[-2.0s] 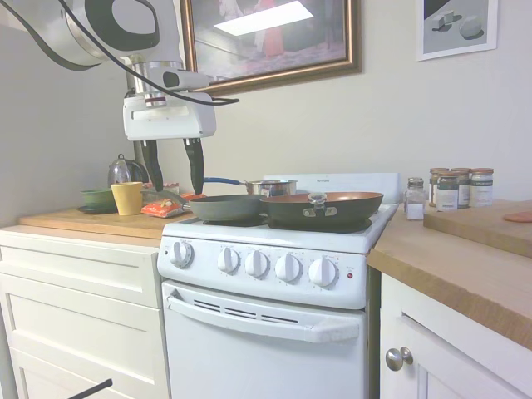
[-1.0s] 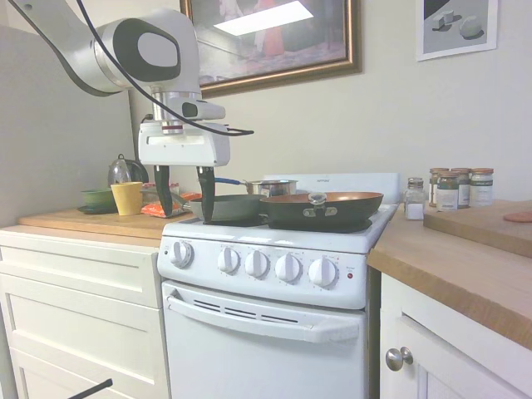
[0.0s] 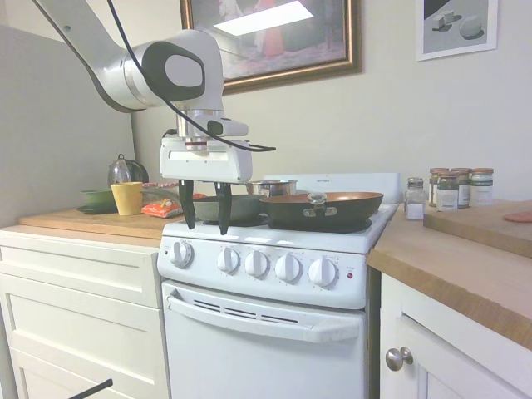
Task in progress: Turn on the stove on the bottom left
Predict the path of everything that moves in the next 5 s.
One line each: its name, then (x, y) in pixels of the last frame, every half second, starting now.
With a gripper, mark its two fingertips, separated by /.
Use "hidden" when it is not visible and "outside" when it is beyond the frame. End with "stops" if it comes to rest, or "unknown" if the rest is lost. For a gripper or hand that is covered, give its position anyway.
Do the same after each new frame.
gripper: (221, 229)/(194, 224) (216, 228)/(201, 226) (209, 231)/(207, 231) (209, 237)/(209, 237) (218, 244)/(218, 244) (222, 247)/(222, 247) (224, 246)/(224, 246) (226, 245)/(226, 245) (231, 248)/(231, 248) (231, 248)/(231, 248) (226, 245)/(226, 245)

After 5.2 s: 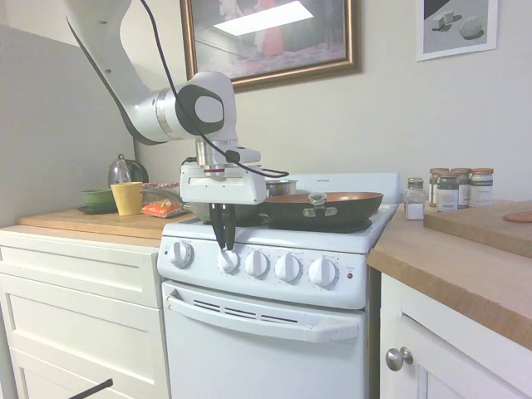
gripper: (225, 244)/(225, 244) (225, 243)/(225, 243) (221, 236)/(221, 236) (223, 240)/(223, 240) (227, 247)/(227, 247) (226, 247)/(226, 247) (218, 249)/(218, 249) (219, 249)/(219, 249) (215, 249)/(215, 249) (212, 245)/(212, 245) (217, 242)/(217, 242)

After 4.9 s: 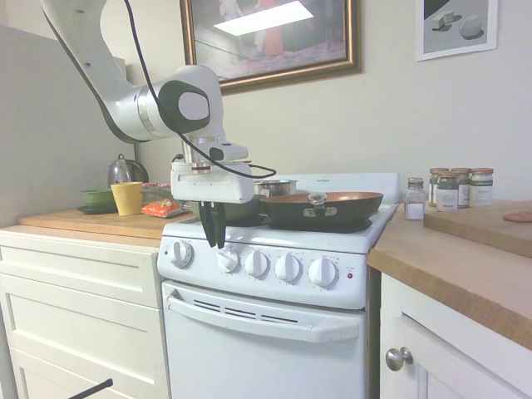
gripper: (216, 242)/(216, 242) (216, 247)/(216, 247) (216, 250)/(216, 250) (215, 257)/(215, 257) (216, 271)/(216, 271) (217, 272)/(217, 272) (218, 277)/(218, 277) (214, 269)/(214, 269) (193, 255)/(193, 255) (188, 251)/(188, 251) (191, 242)/(188, 242)

